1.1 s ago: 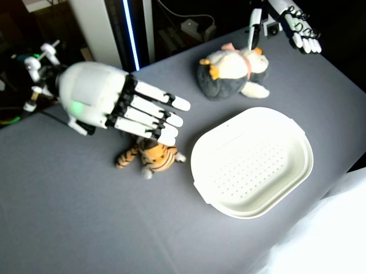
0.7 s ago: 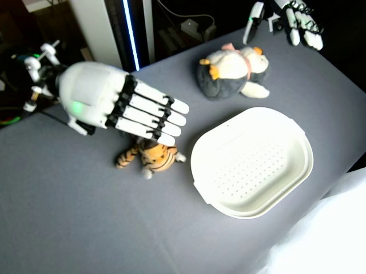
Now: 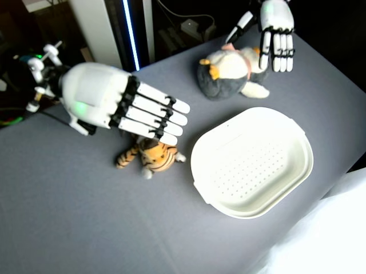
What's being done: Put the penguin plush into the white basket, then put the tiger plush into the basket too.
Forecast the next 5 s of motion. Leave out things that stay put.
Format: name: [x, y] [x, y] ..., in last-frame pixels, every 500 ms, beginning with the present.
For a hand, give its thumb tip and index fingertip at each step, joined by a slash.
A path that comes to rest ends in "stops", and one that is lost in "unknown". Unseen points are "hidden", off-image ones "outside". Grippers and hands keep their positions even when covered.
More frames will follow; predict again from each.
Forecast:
grey and white penguin plush: [233, 73] [235, 72] [242, 69] [261, 84] [281, 102] [291, 114] [289, 122] stops
left robot hand: [140, 111]/[189, 110] [141, 112]/[190, 110] [141, 112]/[189, 110] [141, 113]/[189, 111] [141, 113]/[189, 112] [141, 114]/[189, 113] [141, 114]/[189, 114] [141, 112]/[190, 111] [126, 93]/[179, 77] [126, 101]/[172, 88] [128, 112]/[165, 103]
right robot hand: [226, 43]/[262, 68] [237, 48]/[255, 83] [247, 48]/[261, 78] [267, 60]/[284, 91] [288, 73]/[309, 106] [294, 86]/[318, 119] [287, 99]/[311, 130] [277, 88]/[325, 105] [253, 55]/[317, 50] [250, 50]/[317, 41] [249, 48]/[318, 38]

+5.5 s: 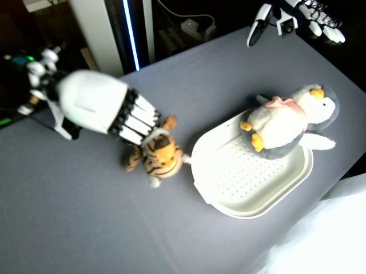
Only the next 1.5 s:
orange striped tiger plush: [149, 143] [183, 150] [217, 158] [237, 162]
left robot hand: [129, 124]/[158, 120] [170, 120]/[209, 113] [212, 115]/[259, 105] [236, 112]/[289, 100]

